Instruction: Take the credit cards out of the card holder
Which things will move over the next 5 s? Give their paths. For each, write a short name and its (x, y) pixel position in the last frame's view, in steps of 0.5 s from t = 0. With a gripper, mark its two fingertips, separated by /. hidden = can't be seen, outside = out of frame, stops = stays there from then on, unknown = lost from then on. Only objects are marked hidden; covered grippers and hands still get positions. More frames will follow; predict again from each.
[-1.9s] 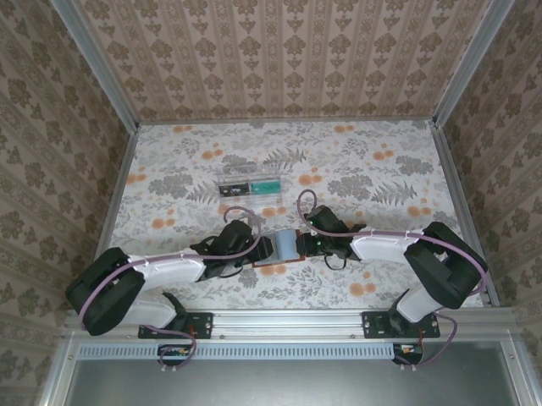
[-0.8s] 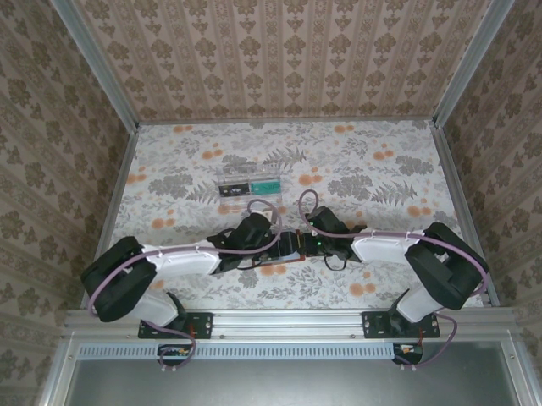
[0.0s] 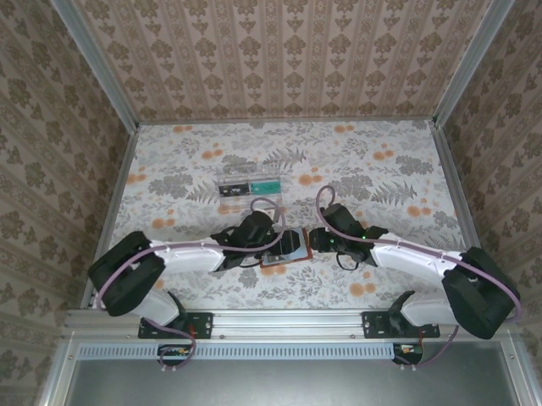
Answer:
robot's left gripper: (281, 242)/(297, 241) (299, 238)/(315, 238) (265, 237)/(272, 236) (262, 248)/(262, 248) (261, 253)/(261, 253) (262, 253)/(262, 253) (262, 253)/(262, 253) (262, 253)/(262, 253) (261, 252)/(261, 251) (272, 247)/(272, 247) (274, 249)/(274, 249)
robot's right gripper: (312, 239)/(320, 239) (323, 238)/(332, 238) (299, 239)/(305, 238) (282, 246)/(285, 246) (281, 245)/(285, 245) (281, 246)/(285, 246) (282, 245)/(283, 245) (289, 243)/(289, 243) (293, 241)/(294, 242) (291, 242)/(293, 243) (288, 241)/(292, 242)

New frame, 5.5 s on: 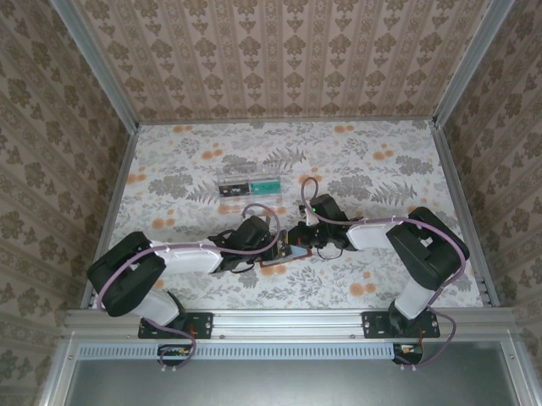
brown card holder: (285, 247) (295, 244) (299, 242) stops
first black credit card: (283, 244) (296, 240) (309, 238) (320, 230) (287, 206) hidden hidden hidden hidden hidden hidden
robot's left gripper: (275, 249)/(275, 249) (274, 249)/(275, 249) (274, 249)/(275, 249) (257, 234)/(269, 234) (207, 230)/(233, 227) (189, 239)/(215, 236) (178, 246)/(205, 241) stops
robot's right gripper: (287, 241)/(288, 241) (302, 237)/(302, 237) (314, 235)/(314, 235) (325, 227)/(325, 227) (281, 201)/(282, 201) (246, 184)/(246, 184) (237, 186)/(237, 185) (236, 190)/(236, 190) (234, 193)/(234, 192) (234, 192)/(234, 184) (233, 185)/(232, 177)

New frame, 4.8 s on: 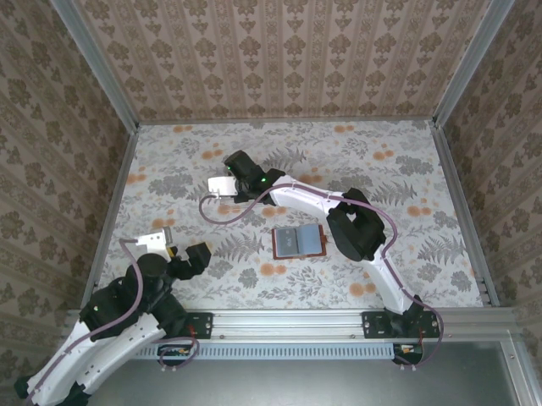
robot's left gripper: (176, 248)/(204, 244) (177, 248)/(204, 244) (178, 249)/(205, 245) (178, 249)/(205, 245) (178, 249)/(205, 245) (178, 249)/(205, 245) (178, 249)/(205, 245) (181, 248)/(208, 245) (215, 242)/(241, 239) (254, 244)/(272, 242) (274, 243)/(289, 241)
robot's right gripper: (233, 187)/(232, 180) (232, 184)/(232, 176) (232, 189)/(231, 178) (233, 194)/(232, 181) (234, 193)/(234, 180) (233, 187)/(234, 175) (236, 190)/(236, 178) (241, 187)/(243, 173) (275, 186)/(286, 178) (313, 231)/(321, 229) (318, 240)/(326, 240)

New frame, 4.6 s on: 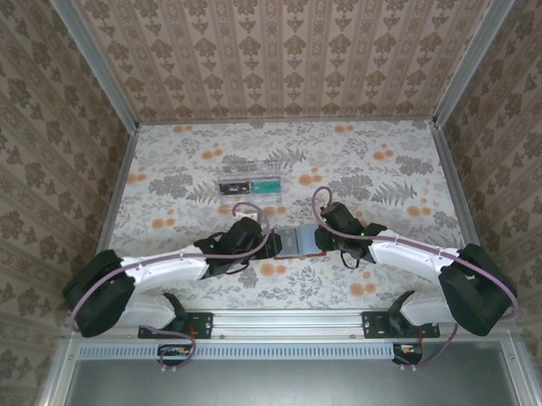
robot's left gripper: (261, 244)/(278, 242) (276, 243)/(290, 241) (278, 244)/(291, 242) (280, 243)/(294, 241) (291, 241)/(306, 239) (300, 237)/(315, 236) (296, 237)/(309, 236) (282, 239)/(283, 239) (278, 243)/(279, 243) stops
robot's right gripper: (319, 237)/(327, 236) (317, 241)/(325, 241) (315, 241)/(323, 240) (315, 241)/(323, 240) (314, 240)/(322, 240) (325, 240)/(333, 241) (324, 238)/(331, 239) (302, 240)/(306, 240) (297, 242)/(301, 242) (294, 241)/(298, 241) (295, 240)/(295, 240)

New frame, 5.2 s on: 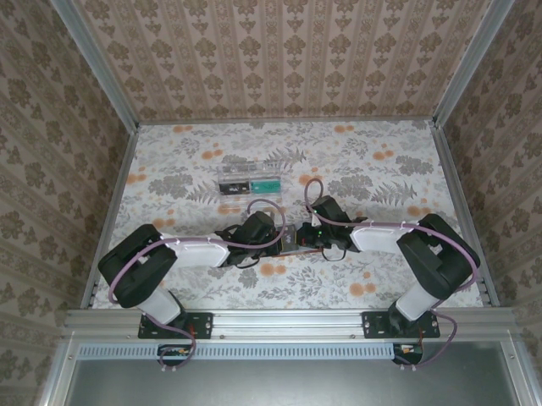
second black credit card: (289, 239) (304, 236) (312, 225) (305, 221) (298, 217) (284, 212) (264, 205) (244, 199) hidden hidden hidden
robot's left gripper: (278, 244)/(278, 244) (278, 245)/(278, 245) (275, 241)/(283, 240) (277, 225)/(284, 224) (284, 219)/(289, 218) (289, 217)/(290, 216) (282, 218)/(282, 218) (243, 202)/(243, 202) (235, 199)/(235, 199) (235, 192)/(235, 192) (238, 192)/(238, 192)
robot's right gripper: (297, 239)/(298, 240) (313, 237)/(314, 237) (320, 227)/(320, 227) (311, 222)/(312, 222) (307, 218)/(307, 218) (305, 217)/(305, 217) (303, 218)/(314, 221) (306, 220)/(323, 219) stops

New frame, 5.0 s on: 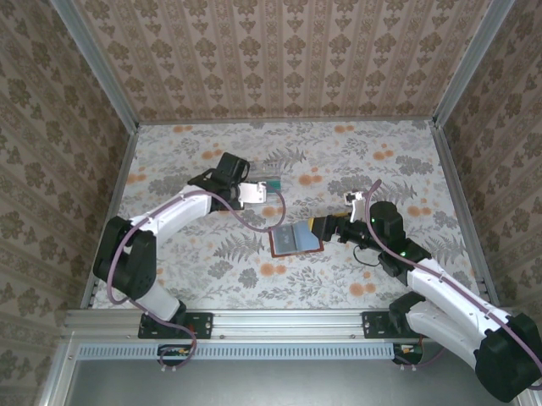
robot's left gripper: (237, 192)/(237, 192) (236, 189)/(236, 189) (234, 190)/(234, 191) (234, 187)/(234, 192) (232, 182)/(233, 190) (231, 178)/(233, 187) (232, 176)/(234, 187) (216, 154)/(236, 180) (199, 186)/(226, 187) (244, 238)/(260, 236) (268, 242)/(281, 240)
robot's right gripper: (309, 221)/(327, 218) (309, 221)/(326, 219) (309, 221)/(326, 219) (308, 221)/(326, 218) (308, 221)/(326, 218) (308, 221)/(325, 219) (308, 221)/(325, 219) (308, 222)/(328, 220) (308, 230)/(323, 228) (313, 241)/(322, 240) (309, 246)/(317, 245)

